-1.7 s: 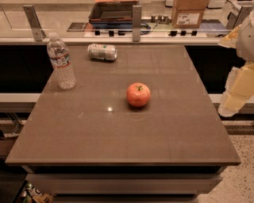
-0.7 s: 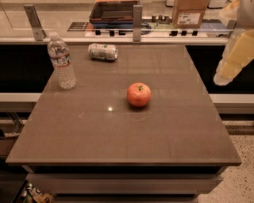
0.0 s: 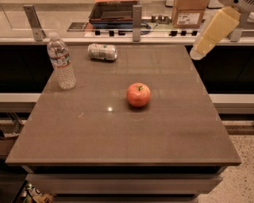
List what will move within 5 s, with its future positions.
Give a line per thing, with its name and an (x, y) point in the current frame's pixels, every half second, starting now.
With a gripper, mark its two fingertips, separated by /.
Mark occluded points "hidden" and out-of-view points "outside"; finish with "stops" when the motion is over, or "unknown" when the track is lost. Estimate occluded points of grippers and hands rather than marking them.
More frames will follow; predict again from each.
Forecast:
robot gripper with yellow fingers: (196, 57)/(207, 18) (179, 48)/(189, 12) (165, 41)/(174, 8) (154, 35)/(164, 6) (146, 34)/(156, 7) (137, 35)/(147, 8) (127, 34)/(137, 9) (119, 33)/(129, 9) (112, 34)/(120, 11) (105, 37)/(112, 14) (101, 41)/(107, 20)

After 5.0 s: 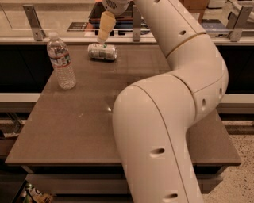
robot gripper with yellow fingers: (101, 41)/(107, 20) (98, 45)/(105, 24) (97, 47)/(105, 27) (97, 49)/(104, 29) (96, 50)/(104, 32) (95, 52)/(103, 34) (96, 53)/(104, 35) (96, 54)/(104, 36) (96, 55)/(104, 37) (96, 56)/(104, 38) (96, 57)/(104, 39)

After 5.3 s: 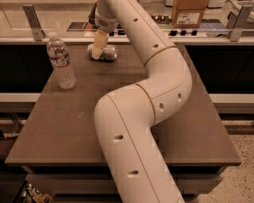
silver soda can: (102, 52) (102, 52) (102, 52) (102, 52) (102, 52) (101, 53) (99, 53) (98, 53) (98, 53) (101, 47) (107, 42)
robot gripper with yellow fingers: (95, 57)/(104, 40) (95, 58)/(104, 41) (95, 59)/(103, 42) (95, 60)/(103, 43) (96, 58)/(102, 45) (97, 56)/(102, 46) (97, 56)/(101, 48) (96, 56)/(100, 47) (96, 56)/(100, 47) (99, 49)/(102, 42) (102, 42)/(105, 37)

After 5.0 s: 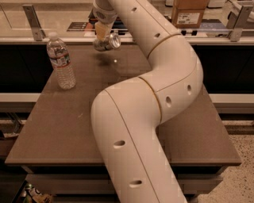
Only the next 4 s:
robot gripper with yellow fingers: (102, 42)/(105, 37) (97, 28)/(100, 24) (93, 14)/(94, 11) (93, 17)/(95, 11) (88, 22)/(94, 8) (88, 24)/(95, 5) (87, 25)/(95, 2) (96, 16)/(105, 0) (108, 8)/(117, 0)

